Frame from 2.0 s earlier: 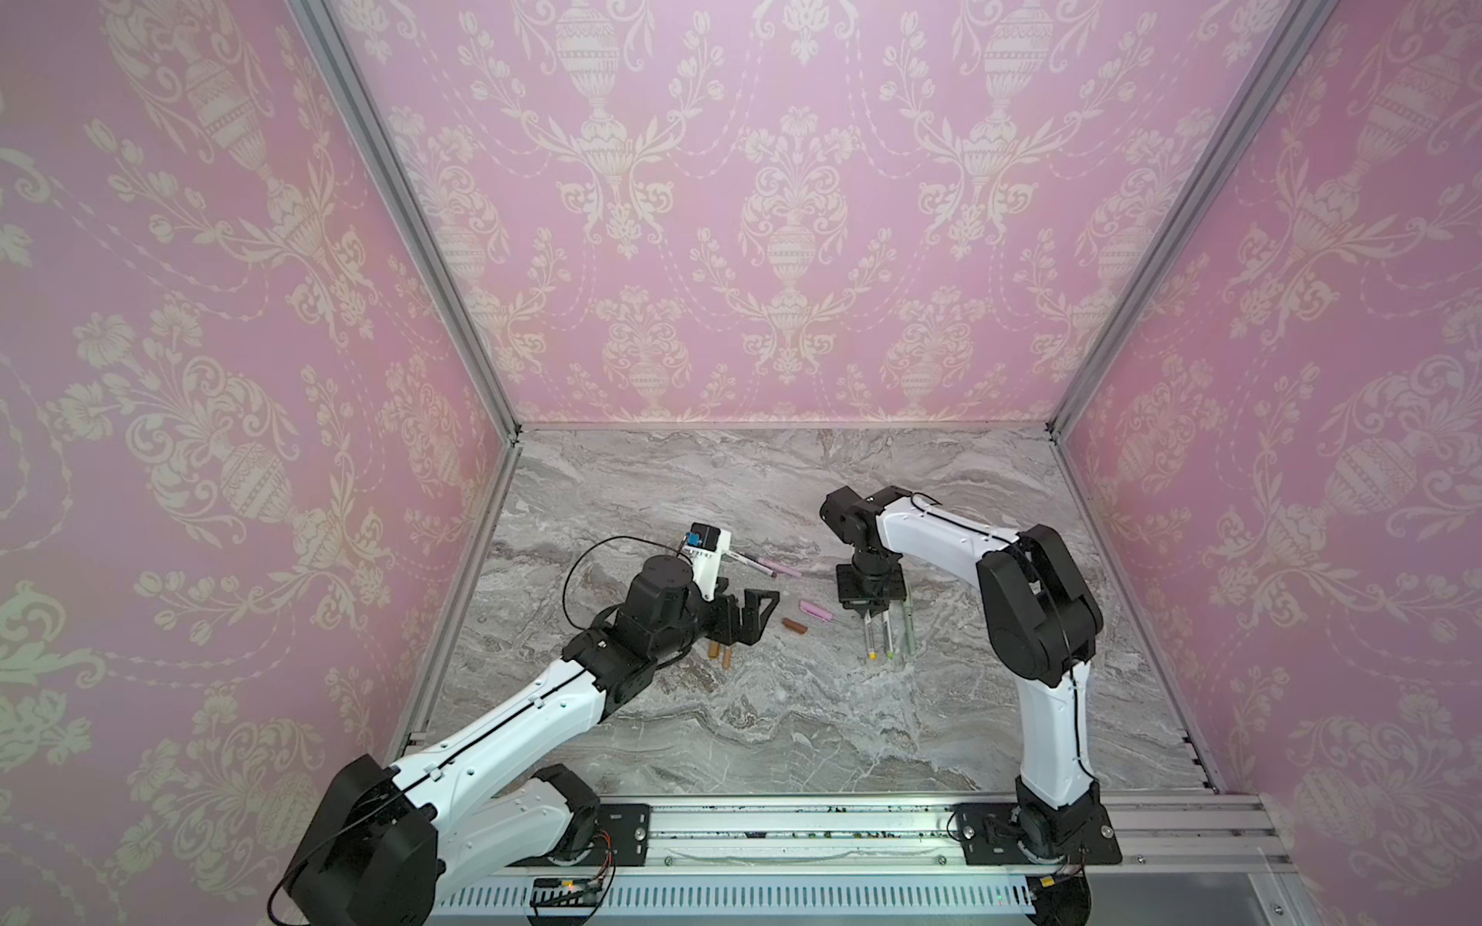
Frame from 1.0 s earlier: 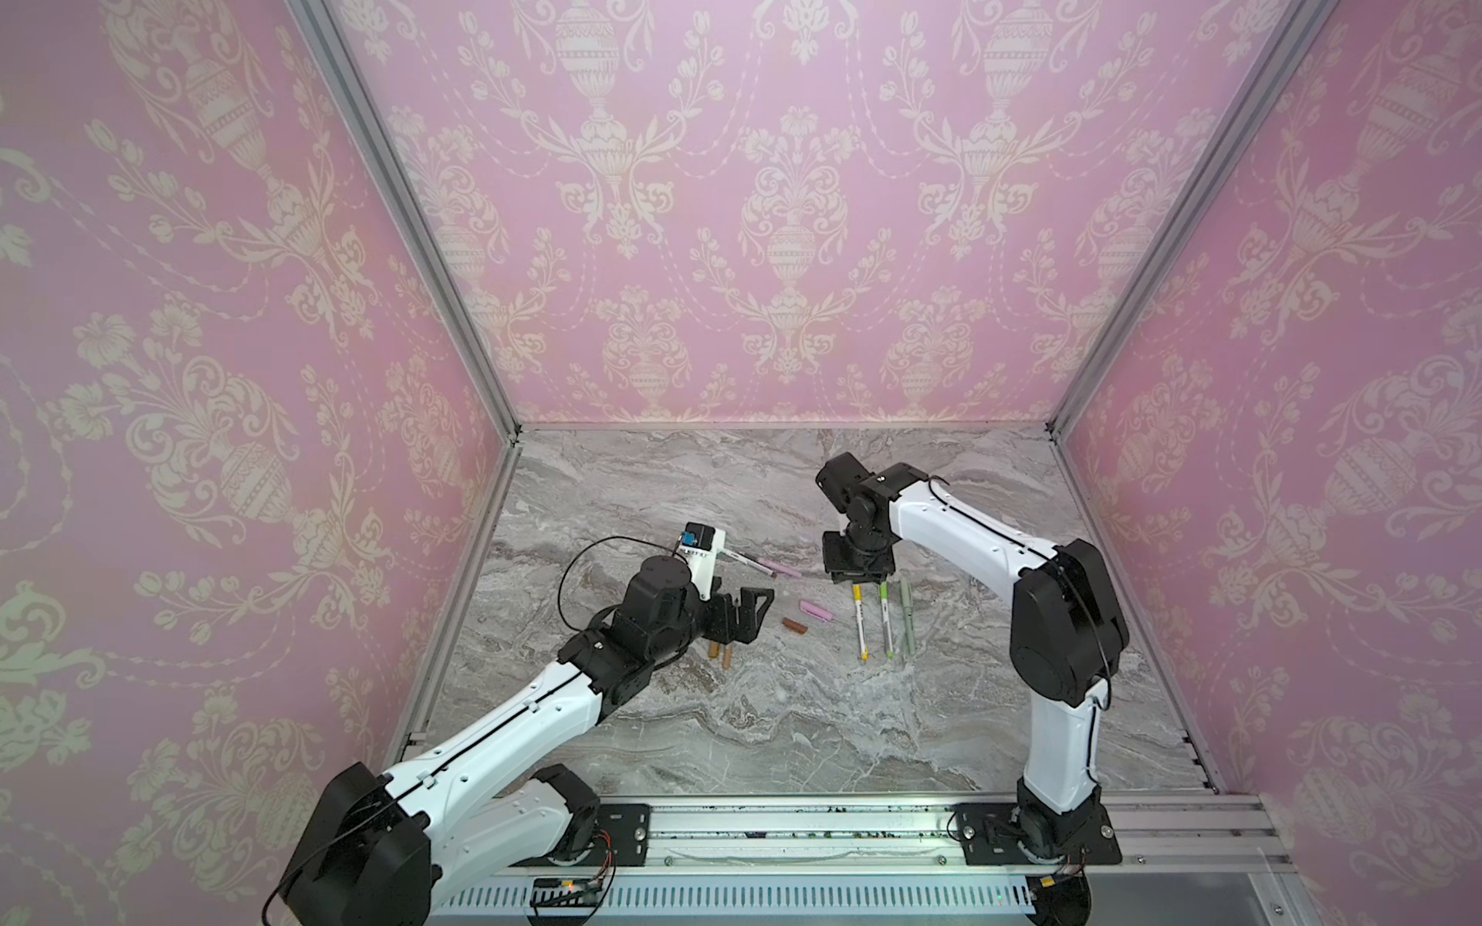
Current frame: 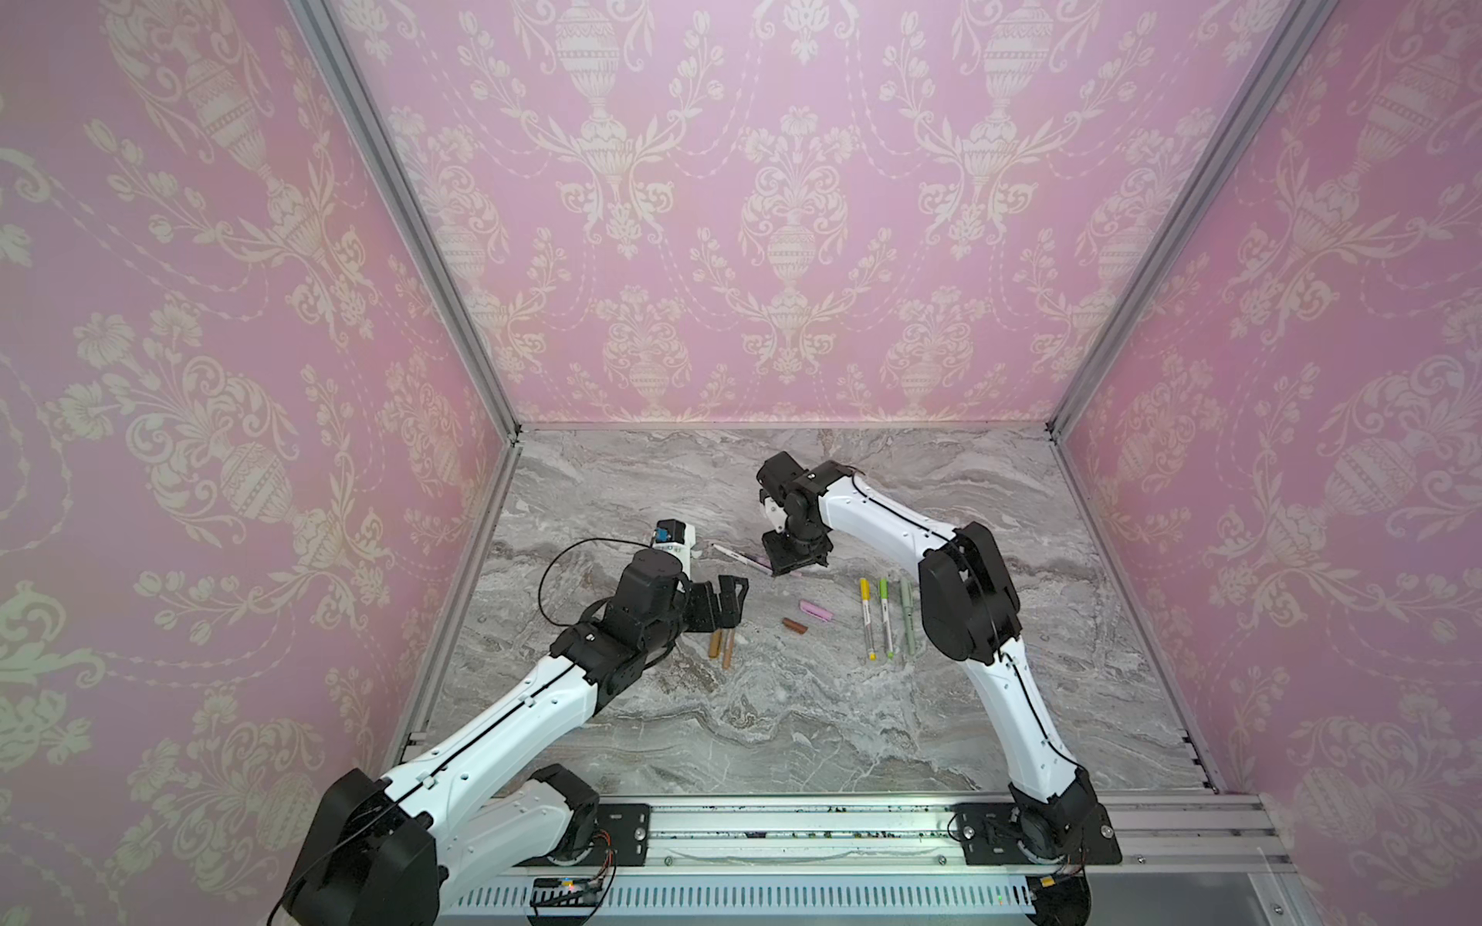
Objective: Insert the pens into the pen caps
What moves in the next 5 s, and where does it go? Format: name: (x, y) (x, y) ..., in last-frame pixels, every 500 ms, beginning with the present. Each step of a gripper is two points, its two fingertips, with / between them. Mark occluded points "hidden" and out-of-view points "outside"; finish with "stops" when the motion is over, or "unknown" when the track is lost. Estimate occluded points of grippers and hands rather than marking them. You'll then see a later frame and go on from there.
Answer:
pink pen: (776, 565) hidden hidden hidden (770, 509) (766, 505) (766, 505) (760, 512) (750, 523) (736, 532) (736, 539)
robot's left gripper: (692, 586)/(746, 584) (690, 582)/(743, 579) (685, 582)/(738, 578) (703, 574)/(751, 575) (749, 555)/(782, 561) (760, 549)/(783, 551) (770, 536)/(781, 536) (772, 535)/(776, 536) (753, 552)/(757, 552) (735, 562)/(740, 562) (734, 568)/(739, 569)
robot's right gripper: (776, 572)/(796, 564) (769, 571)/(783, 564) (770, 564)/(773, 563) (769, 522)/(773, 522) (768, 517)/(771, 518) (763, 513)/(766, 513) (763, 515)/(766, 516) (764, 516)/(767, 516) (774, 522)/(792, 523) (802, 602)/(827, 595) (807, 614)/(826, 605)

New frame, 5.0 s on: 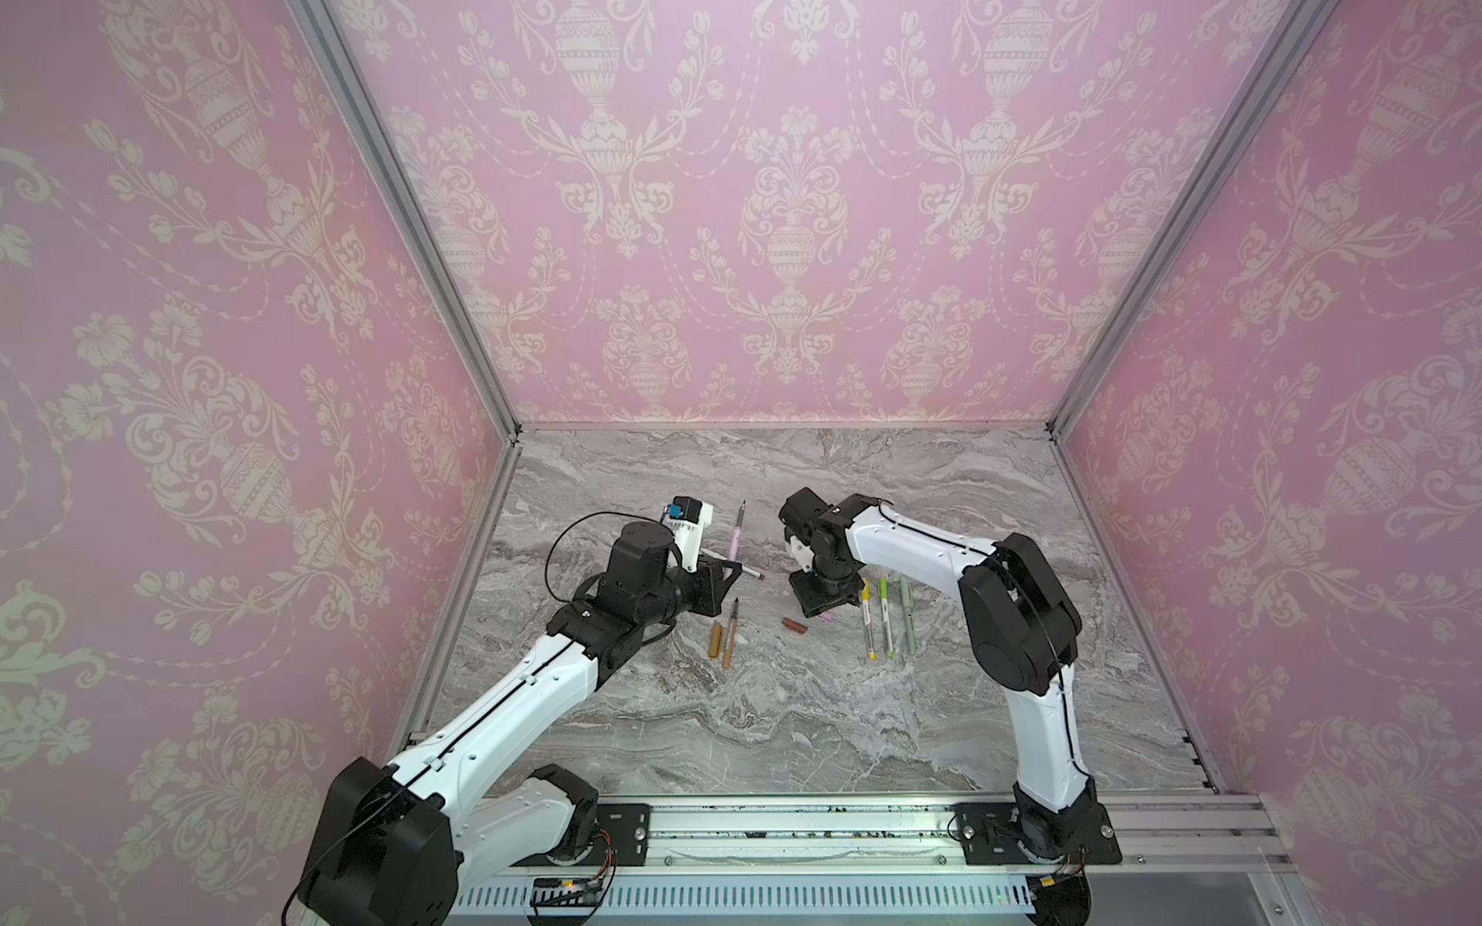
pink pen: (736, 539) (736, 539) (735, 539) (734, 539) (736, 542) (760, 558) stops
pink pen cap: hidden (815, 609) hidden hidden hidden (817, 498) (795, 499) stops
robot's left gripper: (734, 568)/(739, 569) (734, 568)/(740, 569) (734, 568)/(739, 568) (733, 568)/(738, 569) (734, 569)/(739, 569) (757, 585)/(762, 586) (768, 586)/(772, 587) stops
robot's right gripper: (807, 614)/(826, 605) (815, 609)/(819, 608) (814, 610)/(820, 607) (813, 610)/(818, 608) (824, 575)/(829, 574) (815, 487)/(819, 490) (790, 488)/(794, 492) (784, 495)/(787, 498) stops

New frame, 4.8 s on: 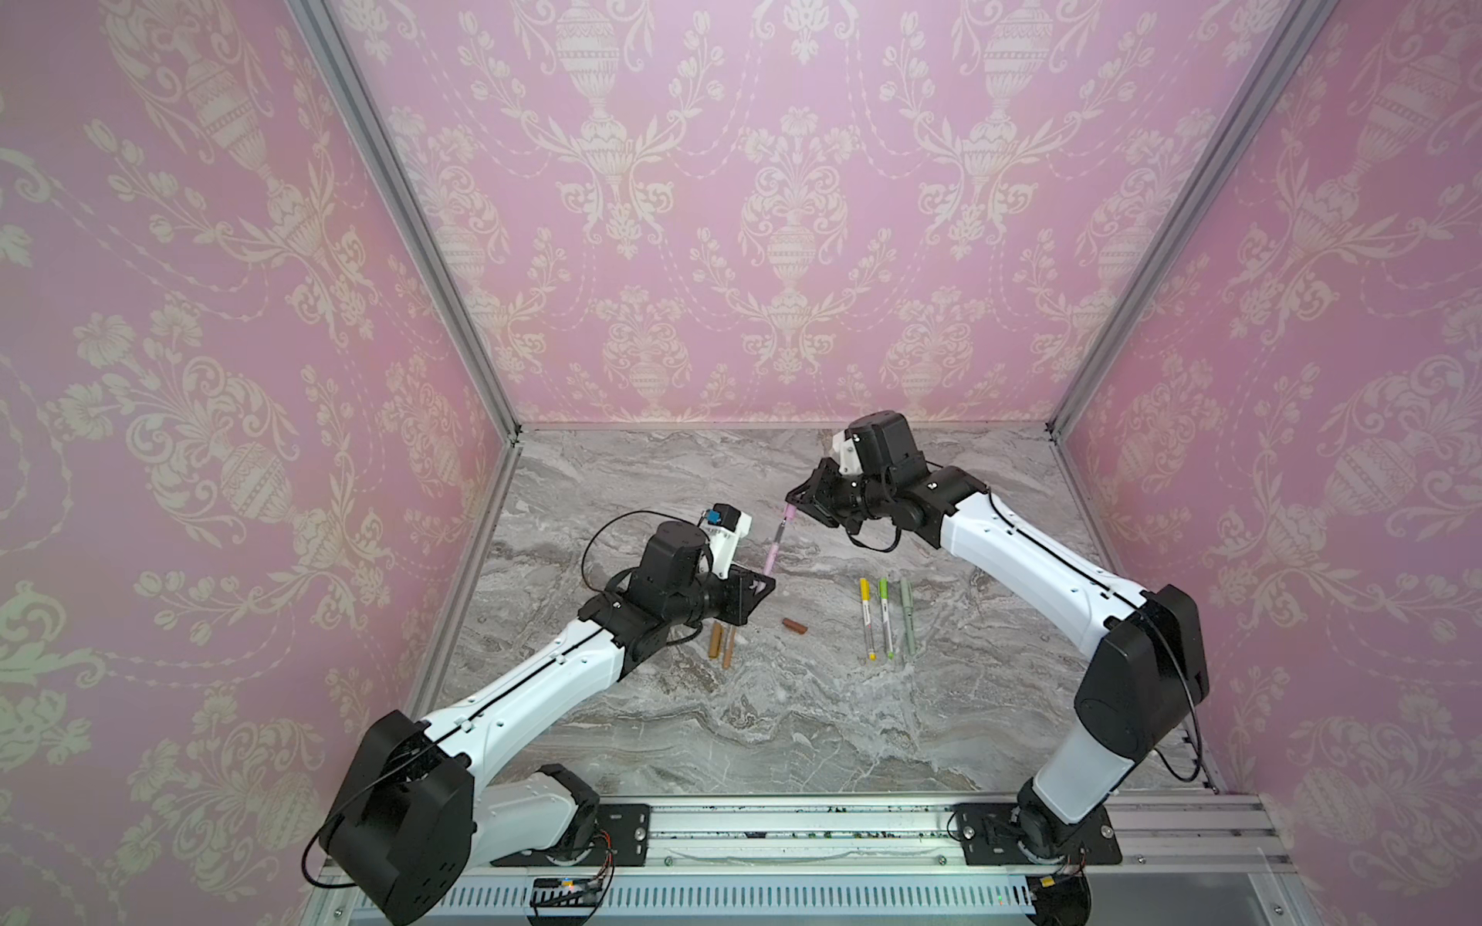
pink pen: (771, 556) (771, 556) (766, 558) (763, 558) (758, 560) (760, 550) (763, 537) (768, 534) (796, 558) (847, 624) (846, 627)
pink pen cap: (790, 505) (783, 512) (773, 530) (770, 533) (765, 539) (767, 523) (770, 503) (775, 497) (790, 505) hidden hidden
robot's left gripper: (769, 583)/(774, 585) (768, 583)/(773, 585) (766, 584)/(771, 585) (763, 581)/(767, 582) (757, 582)/(762, 583) (765, 564)/(770, 565) (766, 558)/(771, 559) (766, 560)/(771, 560) (729, 587)/(768, 596) (701, 586)/(753, 600) (704, 583)/(755, 597)
robot's right gripper: (788, 497)/(792, 501) (780, 503)/(784, 507) (772, 520)/(776, 522) (764, 525)/(769, 527) (760, 532)/(764, 534) (767, 512)/(776, 517) (766, 519)/(777, 525) (762, 529)/(765, 530) (797, 542)/(801, 543) (846, 618)/(850, 618) (844, 627)/(847, 627)

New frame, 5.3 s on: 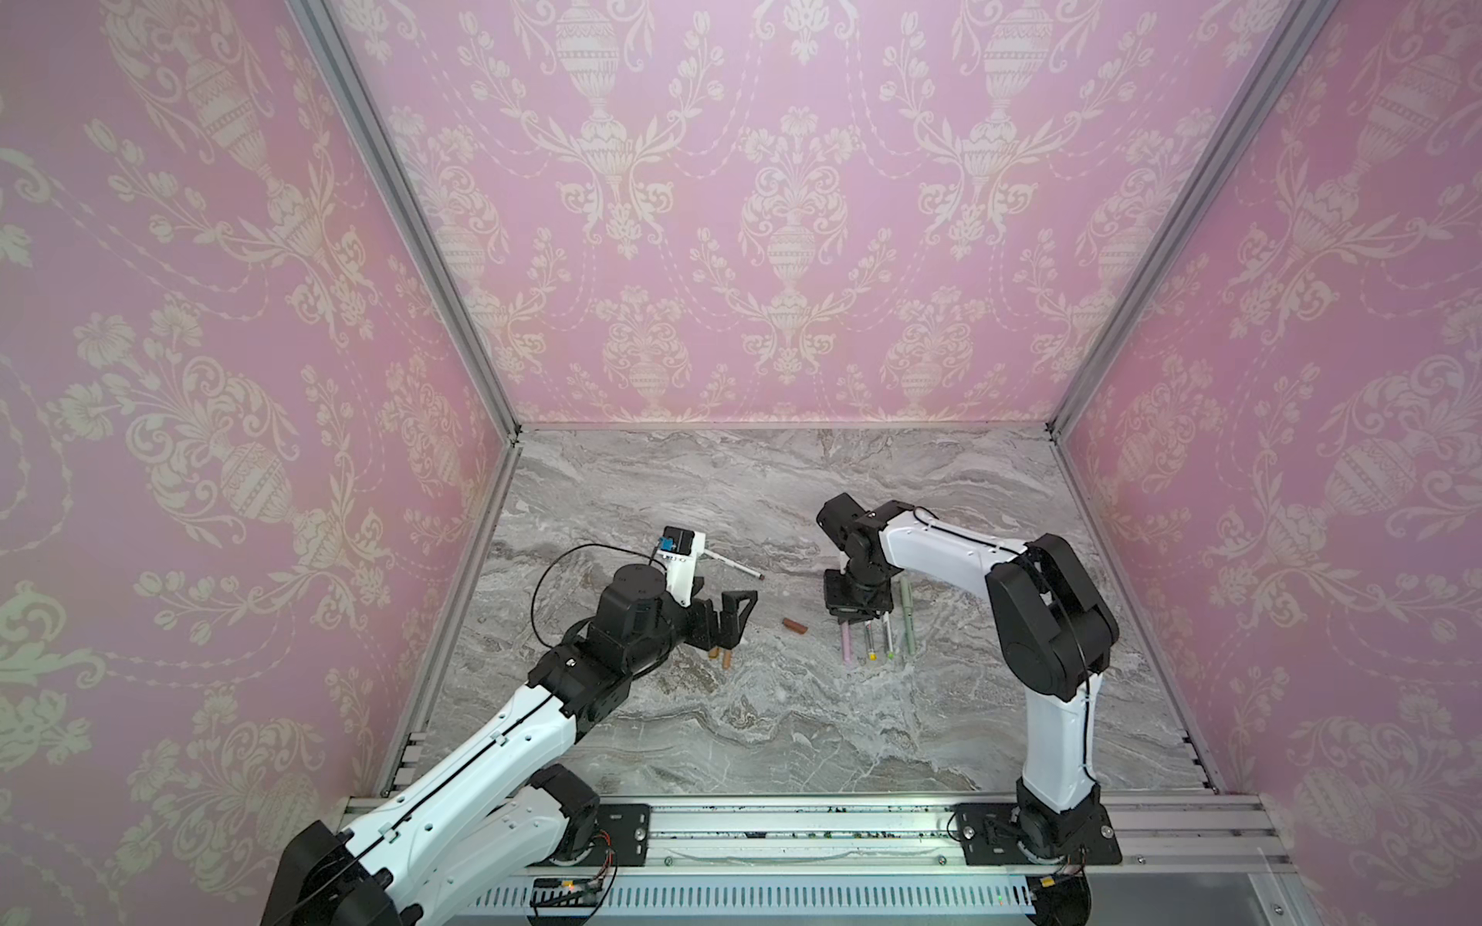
white pen: (729, 563) (729, 563) (729, 563) (729, 563) (729, 563) (735, 562) (748, 558) (754, 544) (748, 540) stops
robot's left gripper: (704, 582)/(755, 597) (687, 584)/(742, 595) (633, 625)/(691, 615) (639, 631)/(694, 614) (648, 626)/(699, 605) (649, 616)/(701, 595) (655, 590)/(709, 583) (706, 585)/(747, 586) (728, 573)/(756, 571) (735, 573)/(754, 571) (742, 574)/(749, 572)
robot's right gripper: (841, 620)/(847, 621) (826, 590)/(843, 591) (763, 620)/(787, 616) (722, 578)/(751, 568) (733, 575)/(755, 566) (740, 569)/(743, 568) (745, 569)/(748, 569) (753, 550)/(757, 550) (747, 546)/(750, 547) (736, 549)/(739, 550) (734, 556)/(738, 557)

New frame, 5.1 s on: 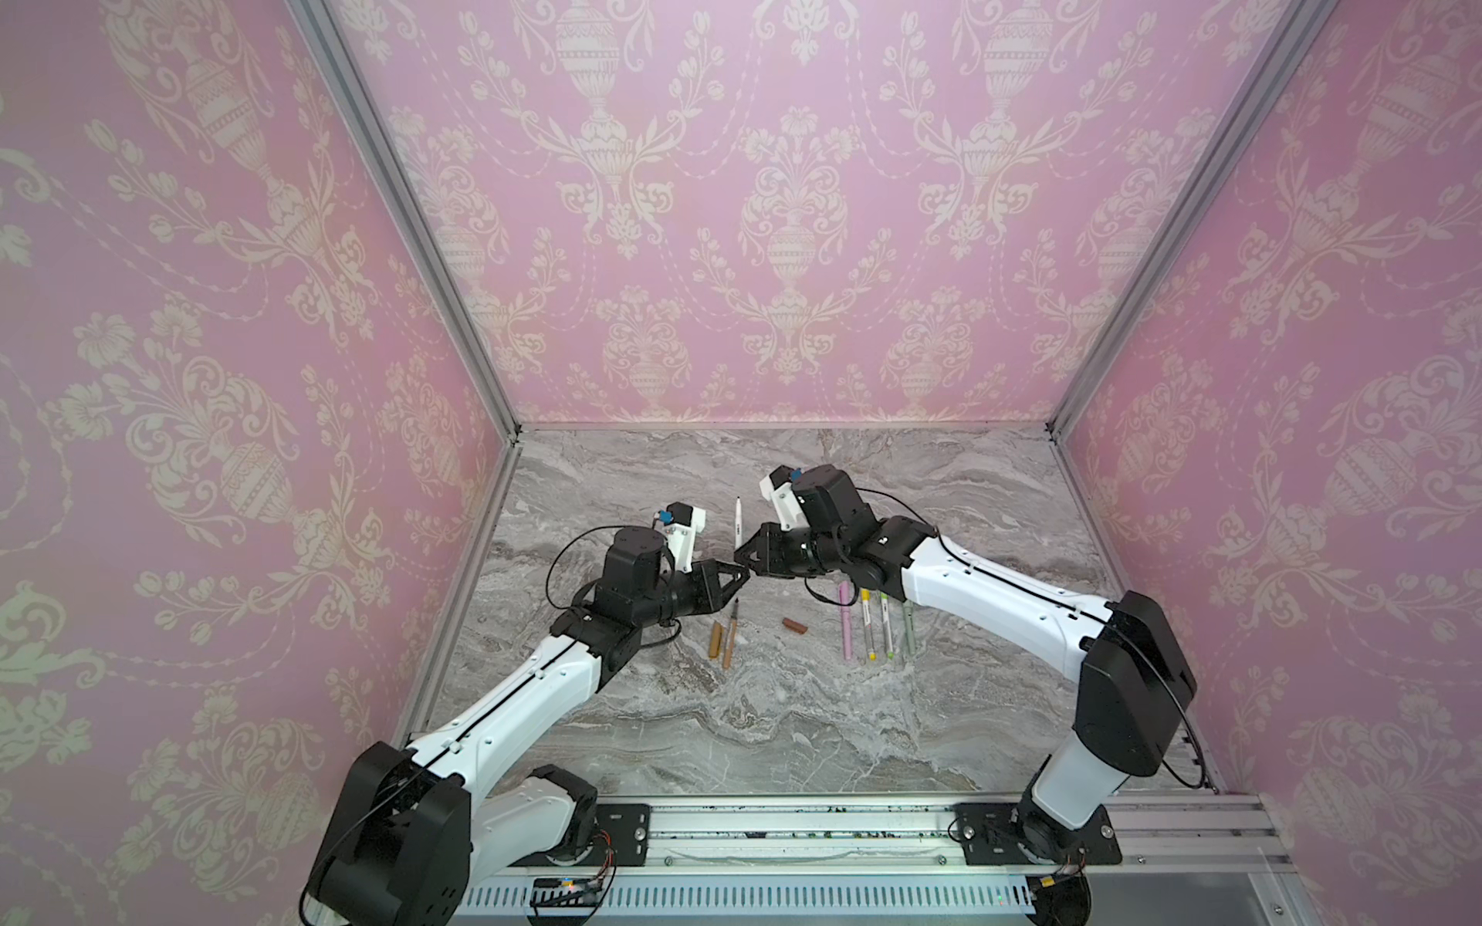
white pen: (739, 539) (731, 550) (723, 560) (713, 567) stops
robot's left gripper: (743, 574)/(748, 574) (741, 576)/(746, 575) (723, 598)/(728, 597) (713, 602)/(718, 602) stops
robot's right gripper: (735, 557)/(738, 557) (738, 553)/(757, 554) (782, 582)/(809, 582) (763, 627)/(792, 631) (767, 626)/(795, 634) (778, 619)/(806, 626) (787, 623)/(807, 625) (787, 626)/(804, 627) stops

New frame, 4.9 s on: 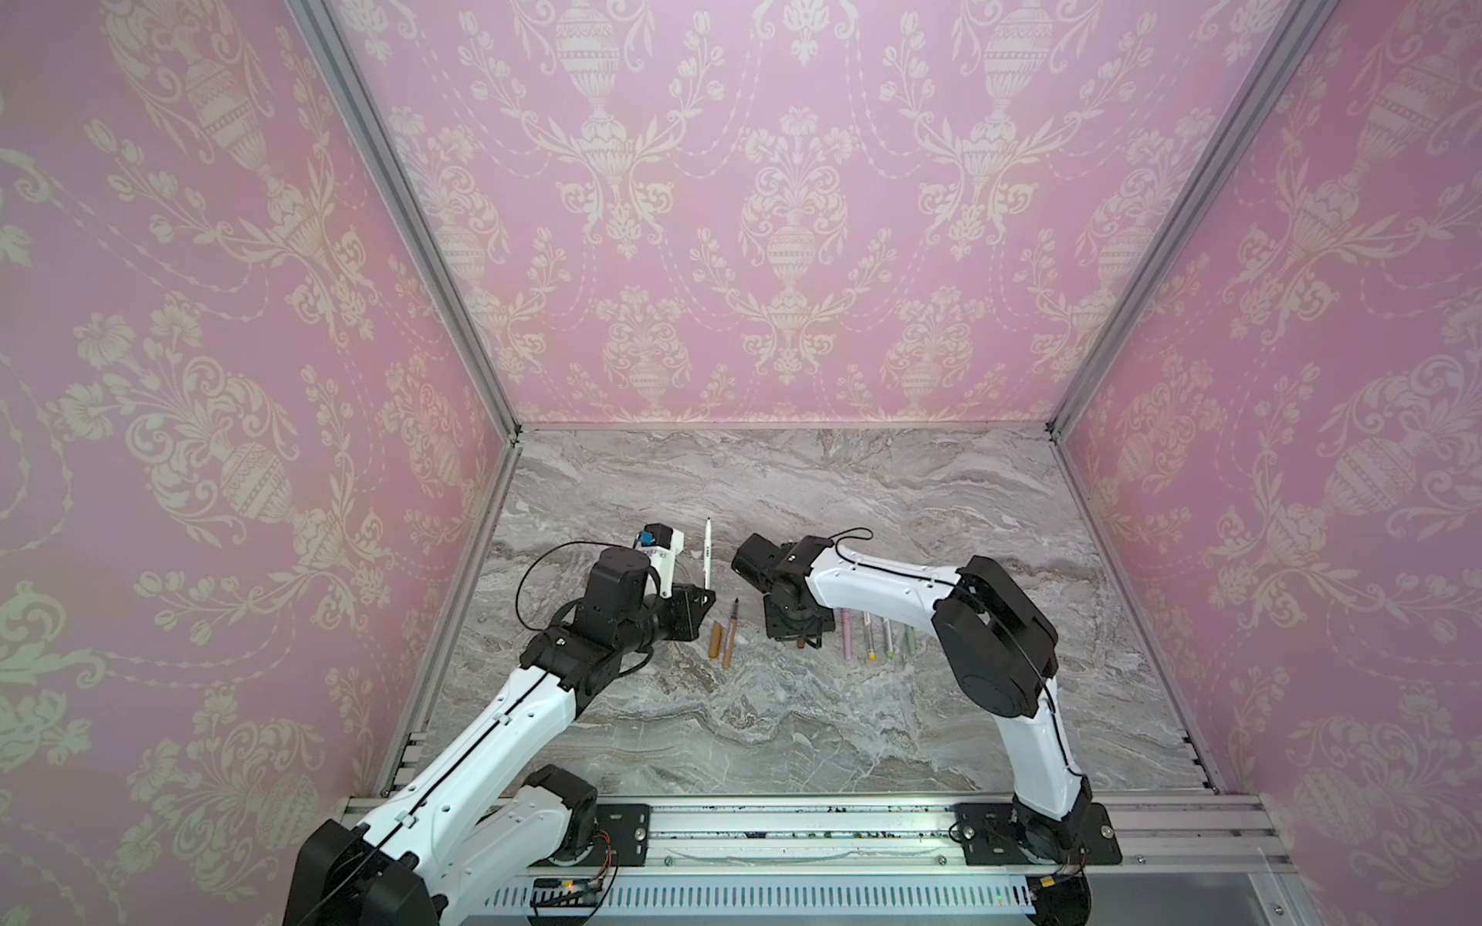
white pen: (706, 560) (706, 560) (718, 567) (741, 585) stops
brown pen cap: (799, 637) hidden (806, 586) (787, 541) (770, 537) (763, 541) stops
robot's left gripper: (708, 597)/(714, 597) (708, 598)/(713, 598) (717, 605)/(723, 605) (737, 623)/(743, 624) (743, 627)/(749, 629) (744, 628)/(750, 629) (744, 628)/(750, 629) (745, 626)/(750, 628) (744, 627)/(750, 629) (743, 622)/(749, 624) (747, 613)/(753, 614)
robot's right gripper: (795, 632)/(803, 631) (797, 632)/(802, 631) (802, 576)/(807, 577) (786, 527)/(790, 530) (769, 519)/(773, 522) (761, 530)/(764, 532) (758, 532)/(761, 535) (760, 530)/(763, 533) (755, 540)/(759, 542) stops

